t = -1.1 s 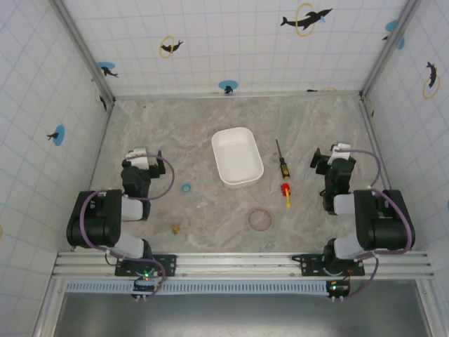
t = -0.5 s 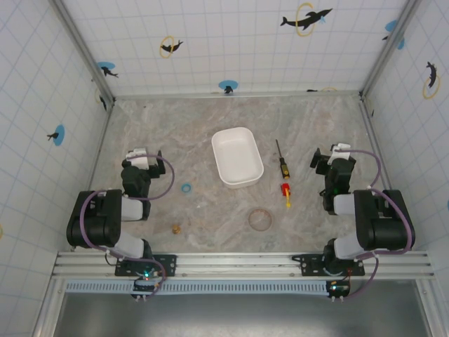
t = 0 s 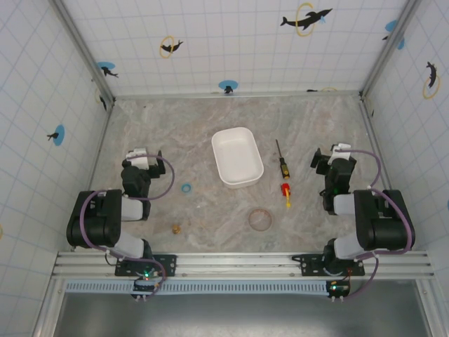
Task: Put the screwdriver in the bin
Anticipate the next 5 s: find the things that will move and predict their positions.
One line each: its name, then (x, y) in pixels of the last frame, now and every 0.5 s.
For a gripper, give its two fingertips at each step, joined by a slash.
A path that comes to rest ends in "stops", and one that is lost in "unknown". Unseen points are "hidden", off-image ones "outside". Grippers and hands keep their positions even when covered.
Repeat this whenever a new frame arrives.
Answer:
black and yellow screwdriver: (283, 161) (283, 161) (283, 161) (283, 161) (283, 161) (283, 161) (274, 147) (263, 129) (251, 121) (239, 148) (243, 158)
robot's left gripper: (136, 153)/(160, 152) (138, 152)/(161, 152) (138, 143)/(162, 144) (160, 148)/(178, 147) (177, 159)/(190, 156) (186, 165)/(197, 161) stops
robot's right gripper: (319, 149)/(344, 154) (319, 147)/(344, 152) (317, 128)/(344, 131) (276, 157)/(297, 156) (276, 171)/(293, 171) (276, 167)/(289, 166) (280, 168)/(286, 168) (283, 146)/(288, 147) (249, 130)/(255, 128) (240, 160)/(246, 158) (244, 167)/(250, 166)

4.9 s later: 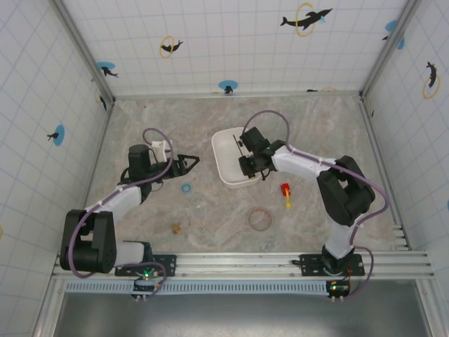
robot's left gripper: (187, 163)/(198, 159) (186, 163)/(198, 160) (186, 163)/(198, 160) (186, 164)/(198, 160) (186, 163)/(198, 160) (172, 154)/(188, 152) (133, 145)/(158, 142) (137, 149)/(162, 149) (133, 153)/(158, 151) stops
robot's right gripper: (244, 167)/(249, 165) (242, 167)/(248, 166) (242, 168)/(247, 167) (241, 169)/(247, 168) (238, 167)/(247, 165) (242, 162)/(253, 158) (292, 135)/(306, 132) (326, 150)/(339, 152) (331, 150)/(344, 154) (329, 146)/(347, 152) (325, 145)/(350, 153)

